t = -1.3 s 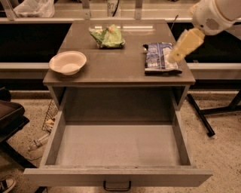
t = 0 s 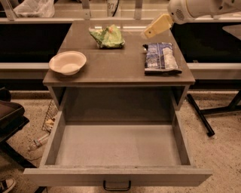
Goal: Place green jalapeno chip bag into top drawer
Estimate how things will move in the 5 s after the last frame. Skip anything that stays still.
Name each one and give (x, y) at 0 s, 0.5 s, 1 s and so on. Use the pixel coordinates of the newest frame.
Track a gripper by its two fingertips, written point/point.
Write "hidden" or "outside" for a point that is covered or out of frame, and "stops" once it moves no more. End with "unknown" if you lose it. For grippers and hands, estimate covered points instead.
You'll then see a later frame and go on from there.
robot gripper with yellow fingers: (143, 36)/(160, 16) (125, 36)/(140, 20) (107, 36)/(119, 23) (103, 38)/(113, 26) (100, 39)/(108, 30) (98, 40)/(103, 32) (98, 39)/(102, 34) (98, 39)/(102, 34) (99, 38)/(102, 34) (99, 38)/(102, 34) (102, 33)/(105, 28)

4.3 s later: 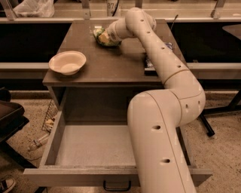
green jalapeno chip bag: (107, 37) (109, 35) (114, 29) (126, 18) (138, 8) (150, 2) (161, 8) (159, 34) (153, 57) (147, 76) (145, 91)
robot gripper with yellow fingers: (99, 38)/(102, 34) (100, 35)/(103, 31) (106, 27)/(109, 23) outside outside outside (151, 3)/(156, 0) (151, 34)/(157, 24) (148, 60)/(153, 48) (145, 80)/(149, 66) (144, 95)/(145, 82)

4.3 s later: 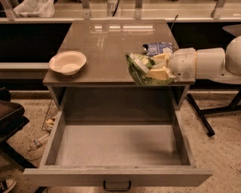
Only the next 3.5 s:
green jalapeno chip bag: (148, 70) (146, 86) (143, 101) (138, 118) (134, 129) (133, 132) (131, 133) (122, 138)
robot gripper with yellow fingers: (146, 75)/(150, 61) (144, 90)/(146, 77) (143, 106)/(143, 92) (138, 122)/(137, 108) (133, 131)/(131, 118) (130, 135)/(129, 122) (129, 135)/(128, 123) (132, 149)/(128, 112)

